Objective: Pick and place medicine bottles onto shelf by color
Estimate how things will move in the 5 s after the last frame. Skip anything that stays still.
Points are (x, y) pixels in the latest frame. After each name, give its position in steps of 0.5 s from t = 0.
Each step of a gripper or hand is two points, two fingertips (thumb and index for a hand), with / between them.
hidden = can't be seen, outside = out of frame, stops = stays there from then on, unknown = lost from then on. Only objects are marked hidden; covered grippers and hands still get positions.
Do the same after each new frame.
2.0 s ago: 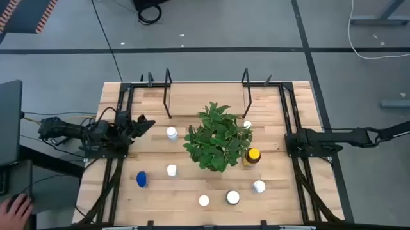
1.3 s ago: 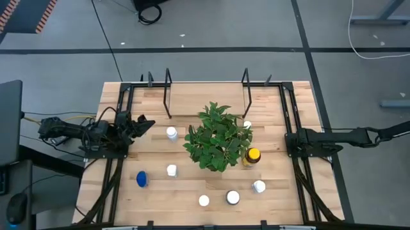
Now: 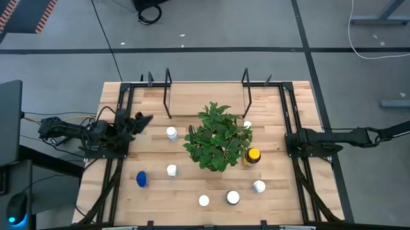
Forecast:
robot's left gripper: (153, 114)/(153, 115) (132, 91)/(130, 90) (140, 74)/(141, 75) (139, 49)/(140, 50) (152, 48)/(153, 49) (166, 88)/(173, 95) (160, 118)/(165, 132) (173, 122)/(173, 135) (174, 126)/(170, 139) stops
robot's right gripper: outside outside outside outside (361, 65)/(361, 65) (295, 93)/(295, 90) (256, 115)/(260, 106) (258, 124)/(263, 114) stops

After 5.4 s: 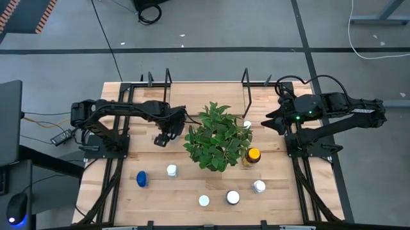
white medicine bottle: (172, 134) (183, 120) (186, 91) (184, 77) (181, 79) (179, 83) stops
hand on the left: outside outside outside (162, 221)/(164, 201) (157, 214)/(161, 195) (154, 215)/(159, 197) (154, 216)/(158, 197) (154, 217)/(158, 197) (156, 217)/(160, 197) outside outside
robot's left gripper: (174, 129)/(170, 139) (183, 115)/(181, 124) (185, 84)/(185, 92) (184, 77)/(184, 84) (182, 76)/(182, 83) (179, 81)/(180, 88) (179, 78)/(181, 85) (178, 78)/(180, 87) (181, 76)/(183, 86) (179, 81)/(184, 92) (163, 115)/(168, 126)

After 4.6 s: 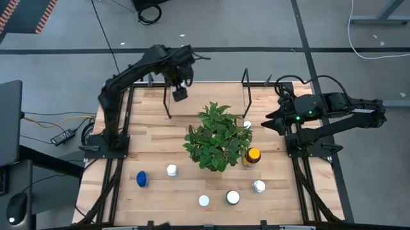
white medicine bottle: (172, 171) (172, 171) (172, 171) (172, 171) (172, 171) (172, 170) (170, 163) (173, 142) (178, 113) (180, 101) (180, 102)
robot's left gripper: (177, 84)/(182, 96) (161, 121)/(166, 132) (166, 152)/(174, 160) (164, 167)/(175, 172) (166, 167)/(178, 171) (168, 167)/(178, 171) (169, 164)/(175, 168) (171, 136)/(173, 142) (176, 101)/(176, 107) (181, 96)/(179, 103) (179, 96)/(178, 103)
robot's right gripper: (260, 125)/(265, 117) (261, 126)/(265, 117) (261, 126)/(265, 117) (263, 130)/(266, 120) (265, 134)/(268, 123) (266, 134)/(268, 124) (266, 134)/(268, 123) (265, 132)/(269, 123) (262, 123)/(269, 117) stops

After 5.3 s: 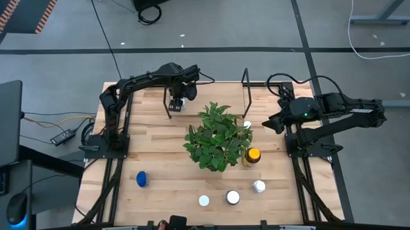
blue medicine bottle: (142, 179) (142, 179) (142, 179) hidden hidden hidden hidden (152, 175) hidden hidden (191, 73)
hand on the left: (168, 229)/(163, 223) outside outside outside outside outside outside outside outside outside (164, 227)/(163, 209)
robot's left gripper: (180, 96)/(179, 105) (178, 91)/(177, 101) (177, 114)/(180, 123) (143, 152)/(154, 156) (134, 179)/(148, 181) (132, 180)/(146, 181) (135, 180)/(148, 181) (153, 168)/(160, 171) (160, 114)/(165, 119) (173, 72)/(176, 79) (184, 75)/(186, 81)
robot's right gripper: (261, 124)/(268, 119) (262, 125)/(268, 119) (263, 129)/(268, 121) (263, 131)/(267, 122) (265, 134)/(268, 124) (266, 136)/(268, 126) (266, 136)/(268, 126) (266, 136)/(269, 126) (263, 123)/(269, 116) (258, 117)/(268, 114) (257, 125)/(266, 119)

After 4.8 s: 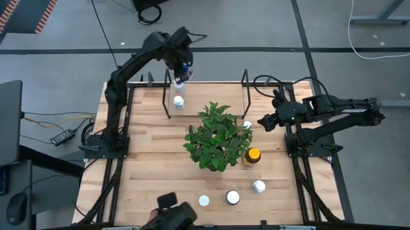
blue medicine bottle: (186, 70) (197, 77) (199, 81) (198, 83) (197, 85) stops
hand on the left: (158, 226)/(156, 210) (174, 227)/(174, 208) (179, 222)/(179, 202) (180, 220)/(182, 200) (181, 218)/(185, 197) (181, 218)/(184, 197) (180, 222)/(181, 201) outside outside outside outside
robot's left gripper: (182, 70)/(184, 76) (193, 74)/(195, 81) (195, 77)/(195, 85) (195, 81)/(194, 88) (196, 80)/(194, 87) (196, 79)/(194, 88) (194, 78)/(193, 87) (188, 74)/(188, 83) (174, 65)/(180, 72) (169, 67)/(174, 74) (167, 67)/(172, 74)
robot's right gripper: (257, 122)/(266, 118) (259, 129)/(266, 123) (259, 129)/(267, 123) (259, 129)/(267, 125) (259, 131)/(267, 126) (259, 131)/(267, 127) (259, 132)/(267, 126) (263, 132)/(270, 124) (258, 136)/(266, 132) (248, 130)/(257, 125) (243, 130)/(253, 125)

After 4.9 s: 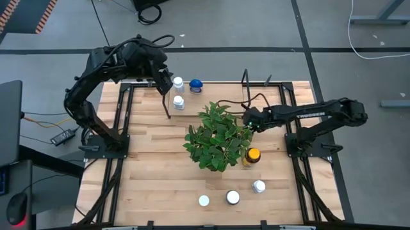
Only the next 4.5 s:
white-capped bottle with pink label: (247, 127) hidden hidden (240, 122) (232, 111) (222, 107) (206, 104) (195, 98) stops
robot's left gripper: (167, 67)/(173, 74) (165, 67)/(170, 73) (166, 71)/(171, 77) (167, 74)/(173, 80) (167, 73)/(173, 80) (160, 65)/(164, 72) (145, 61)/(150, 67) (141, 64)/(146, 70) (141, 64)/(146, 70) (144, 60)/(149, 67)
robot's right gripper: (244, 131)/(254, 125) (243, 130)/(251, 125) (244, 128)/(249, 125) (237, 125)/(242, 121) (232, 112)/(237, 107) (219, 109)/(224, 105) (205, 105)/(208, 99) (195, 100)/(198, 94) stops

